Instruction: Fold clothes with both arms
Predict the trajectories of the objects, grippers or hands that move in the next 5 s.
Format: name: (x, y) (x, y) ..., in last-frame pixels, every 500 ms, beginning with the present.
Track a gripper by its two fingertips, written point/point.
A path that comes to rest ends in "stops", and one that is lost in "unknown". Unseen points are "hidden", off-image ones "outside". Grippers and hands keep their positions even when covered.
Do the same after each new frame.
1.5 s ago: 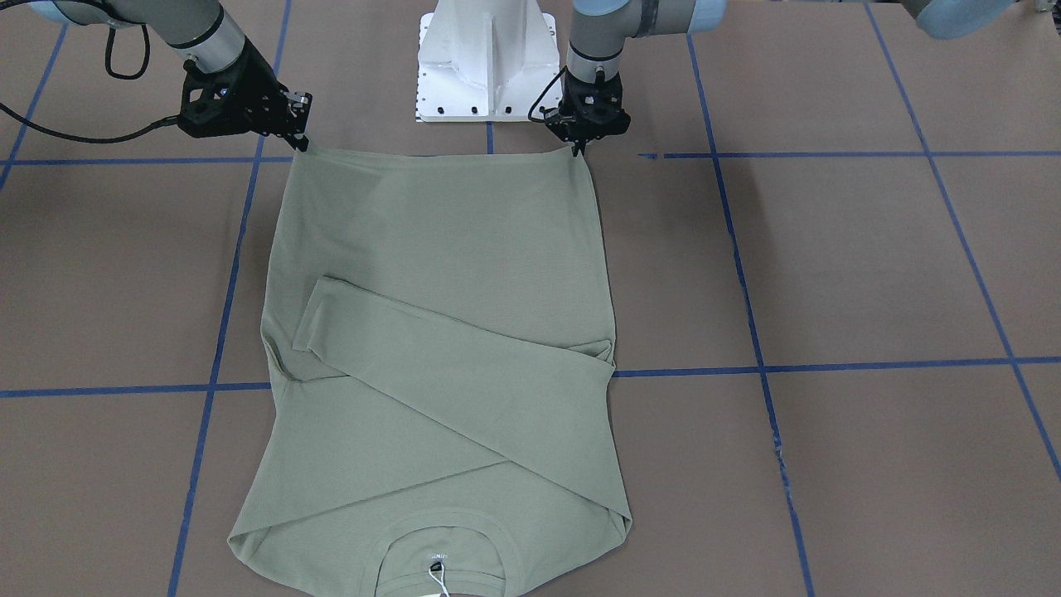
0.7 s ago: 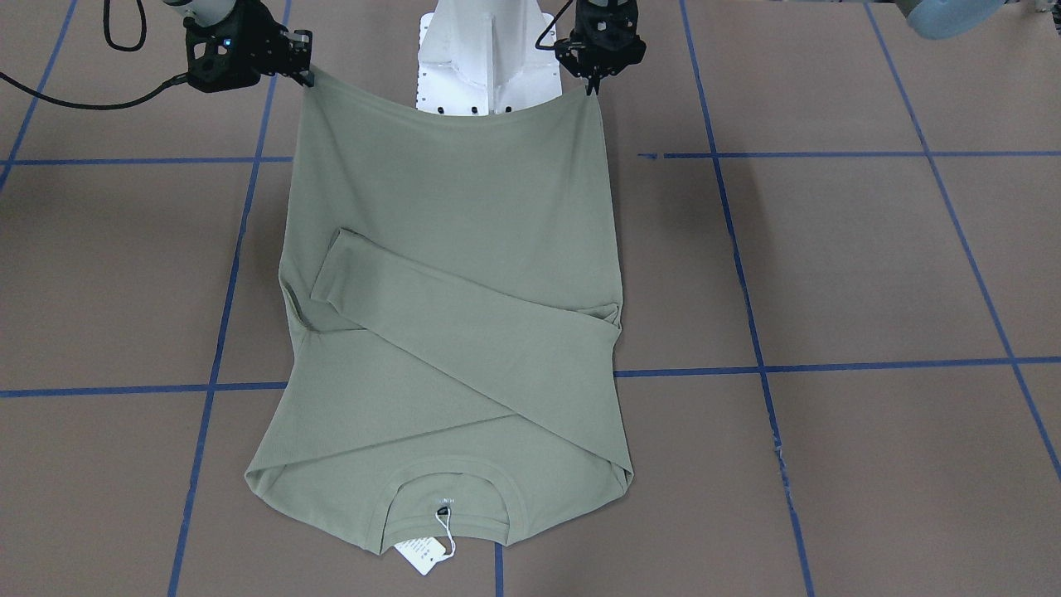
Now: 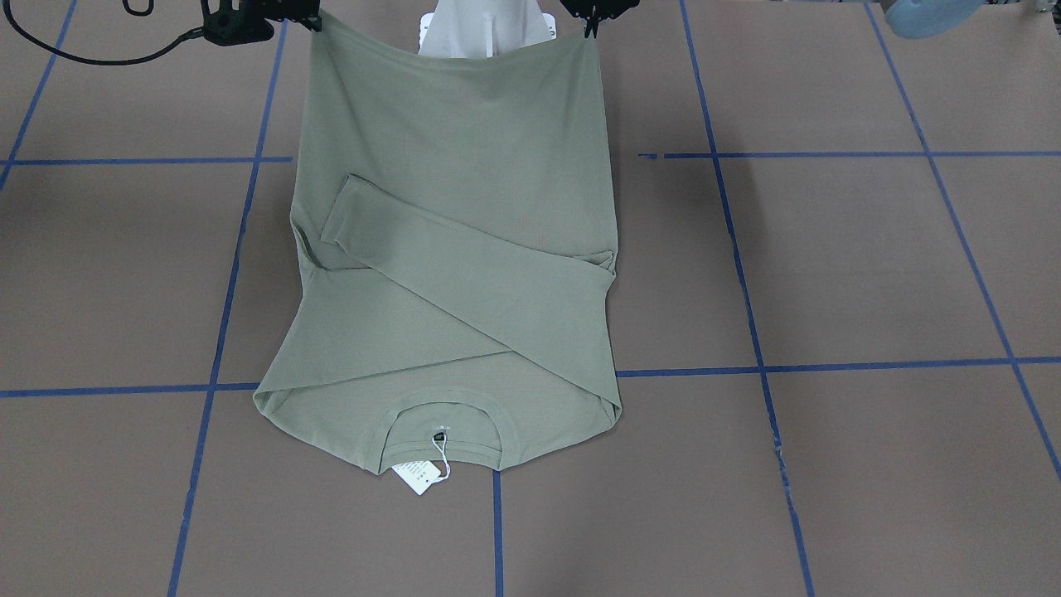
sage green long-sleeve shirt: (449, 260) (448, 286) (446, 312) (445, 325) (445, 336) (444, 344) stops
robot's left gripper: (591, 37)/(588, 37) (602, 76)/(599, 76) (620, 158)/(618, 157) (629, 259)/(626, 259) (635, 344)/(632, 344) (638, 379)/(635, 379) (636, 383)/(634, 383) (635, 387)/(632, 387) (633, 388)/(630, 388) (651, 387)/(614, 389) (661, 376)/(598, 379)
robot's right gripper: (319, 28)/(318, 28) (289, 76)/(288, 76) (261, 161)/(260, 161) (235, 267)/(234, 267) (244, 337)/(243, 337) (245, 380)/(244, 379) (240, 392)/(239, 392) (241, 393)/(239, 393) (250, 390)/(241, 389) (272, 386)/(215, 379) (279, 317)/(224, 313)

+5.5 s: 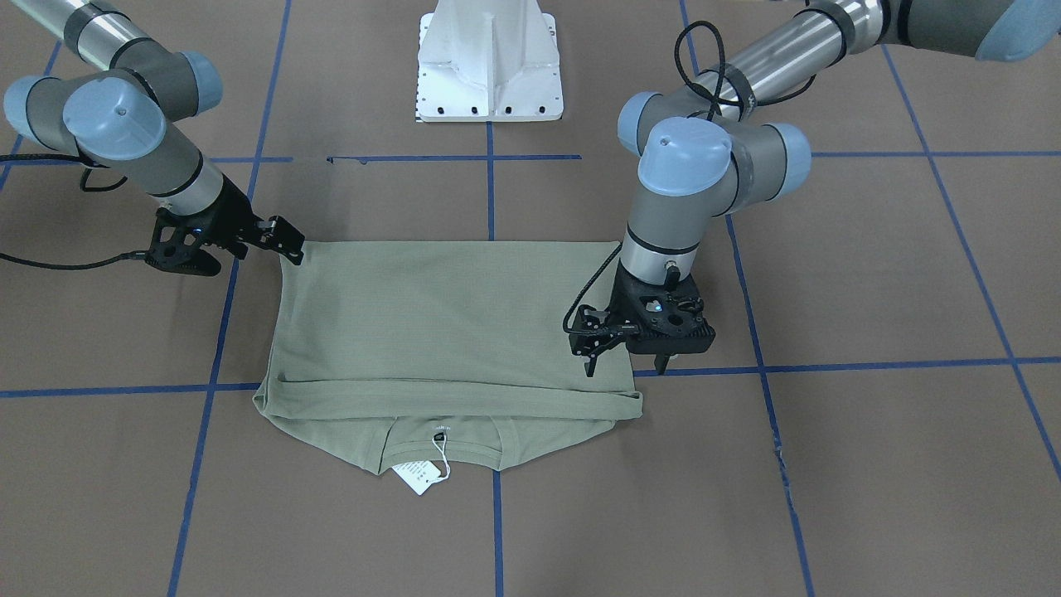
sage green long-sleeve shirt: (446, 345) (446, 345) (446, 345) (441, 335) (421, 297) (409, 267) (397, 236) (390, 217) stops
robot's left gripper: (655, 371)/(591, 372) (656, 369)/(592, 370) (657, 369)/(593, 371) (656, 369)/(592, 370) (659, 367)/(594, 368) (665, 361)/(600, 362) (643, 337)/(580, 334) (609, 276)/(553, 275) (584, 221)/(535, 232) (577, 211)/(533, 225) (576, 215)/(537, 229)
robot's right gripper: (298, 261)/(247, 256) (310, 255)/(264, 251) (304, 253)/(288, 252) (302, 239)/(300, 238) (318, 144)/(317, 144) (335, 65)/(333, 65) (354, 53)/(321, 54) (336, 94)/(288, 93) (325, 114)/(278, 113) stops

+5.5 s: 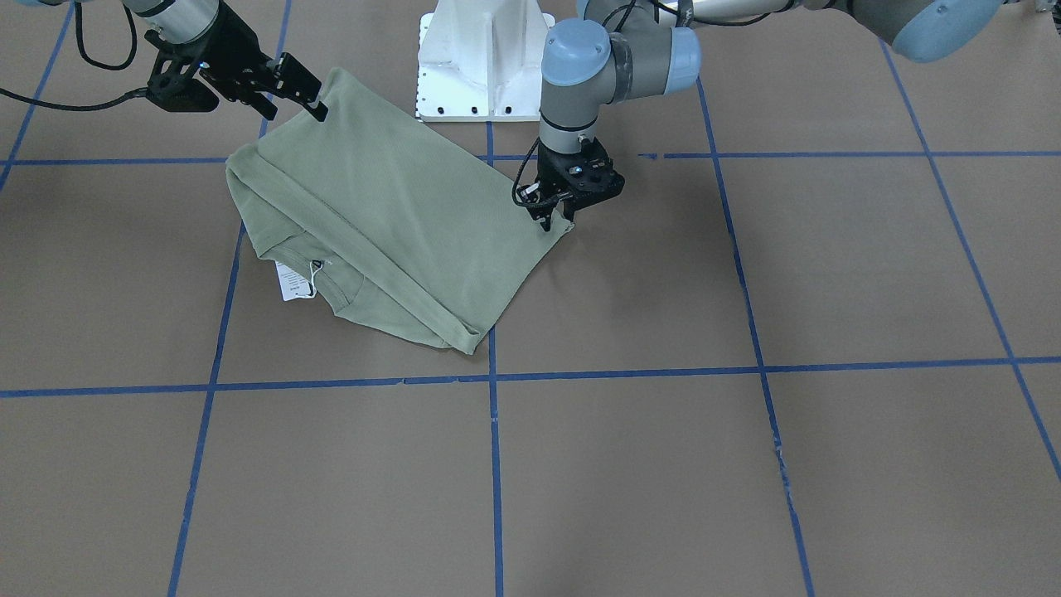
sage green long-sleeve shirt: (390, 217) (390, 217) (413, 244) (439, 274) (456, 301) (461, 323) (466, 345) stops
robot's left gripper: (567, 220)/(545, 228) (557, 226)/(556, 227) (578, 258)/(577, 258) (604, 318)/(603, 318) (611, 394)/(610, 394) (576, 466)/(575, 466) (579, 498)/(567, 498) (631, 510)/(567, 511) (656, 461)/(588, 457) (674, 406)/(607, 398) (677, 384)/(610, 376)
robot's right gripper: (324, 117)/(277, 117) (323, 119)/(276, 118) (319, 123)/(272, 121) (315, 125)/(269, 123) (314, 127)/(268, 125) (315, 126)/(268, 124) (314, 128)/(268, 125) (325, 156)/(279, 152) (353, 187)/(302, 181) (406, 215)/(351, 210) (427, 212)/(372, 211)

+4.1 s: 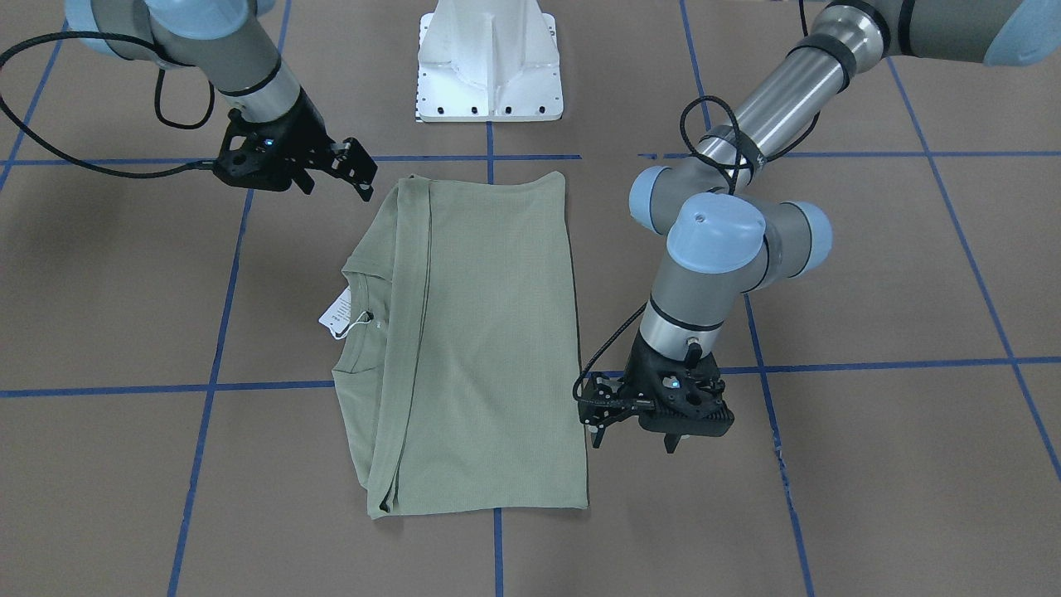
robot's left gripper: (664, 448)/(596, 442) (675, 395)/(608, 387) (678, 384)/(611, 375) (678, 382)/(612, 374) (672, 379)/(607, 371) (666, 376)/(601, 367) (664, 375)/(599, 367) (663, 375)/(598, 366) (656, 371)/(592, 362) stops
robot's right gripper: (368, 197)/(314, 191) (413, 215)/(357, 212) (431, 209)/(376, 209) (433, 205)/(380, 206) (430, 203)/(377, 203) (425, 202)/(372, 201) (412, 201)/(358, 199) (396, 200)/(342, 197) (374, 199)/(319, 195) (376, 199)/(319, 196) (402, 218)/(344, 218)

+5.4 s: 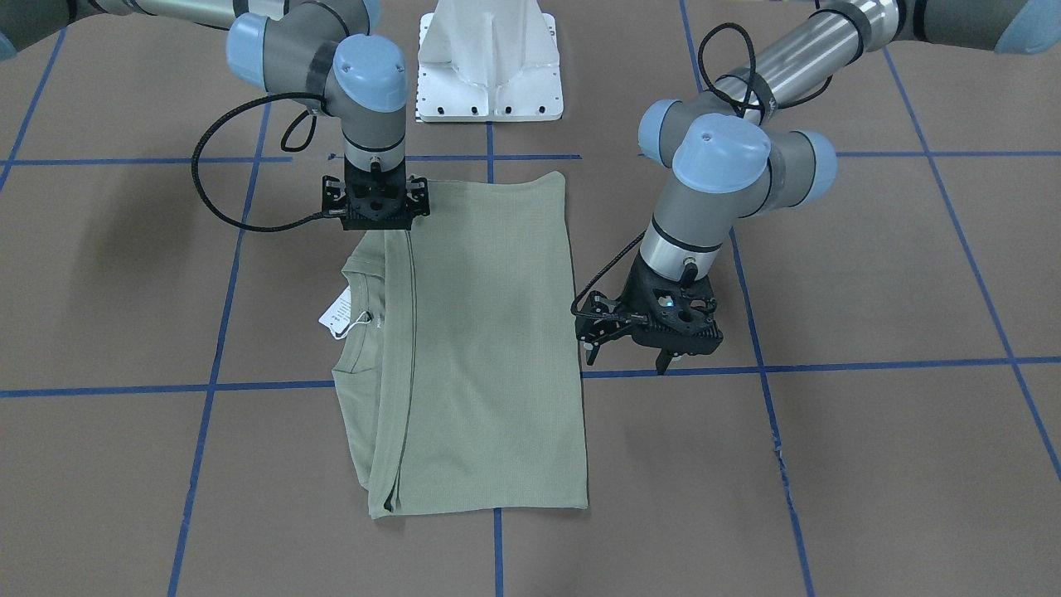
robot's left gripper: (655, 370)/(591, 361) (655, 370)/(591, 361) (654, 370)/(590, 361) (652, 370)/(588, 360) (650, 369)/(586, 360) (648, 368)/(583, 358) (647, 366)/(582, 355) (637, 352)/(571, 337) stops
robot's right gripper: (405, 226)/(349, 226) (411, 225)/(356, 227) (408, 226)/(353, 227) (400, 227)/(345, 228) (373, 236)/(317, 234) (357, 232)/(299, 230) (362, 237)/(302, 236) (377, 275)/(317, 278) (402, 301)/(343, 306) (396, 318)/(337, 322) (385, 327)/(325, 330)

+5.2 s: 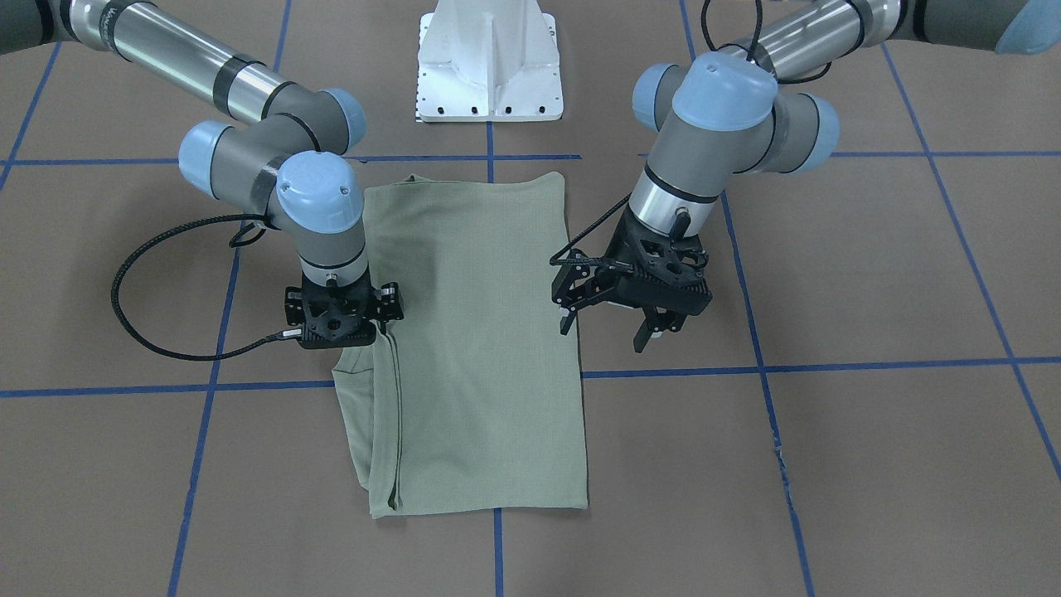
robot's left gripper: (633, 348)/(566, 331) (633, 348)/(566, 331) (634, 348)/(567, 331) (640, 352)/(572, 335) (642, 353)/(574, 337) (639, 349)/(572, 333) (638, 348)/(571, 331) (637, 348)/(570, 330) (638, 348)/(570, 331) (623, 319)/(562, 303) (610, 247)/(558, 240)
robot's right gripper: (380, 329)/(319, 332) (360, 333)/(298, 338) (351, 336)/(289, 342) (376, 347)/(312, 354) (394, 349)/(332, 356) (394, 341)/(334, 348) (380, 346)/(320, 352) (351, 355)/(290, 361) (345, 363)/(281, 370) (354, 328)/(286, 336) (338, 235)/(272, 241)

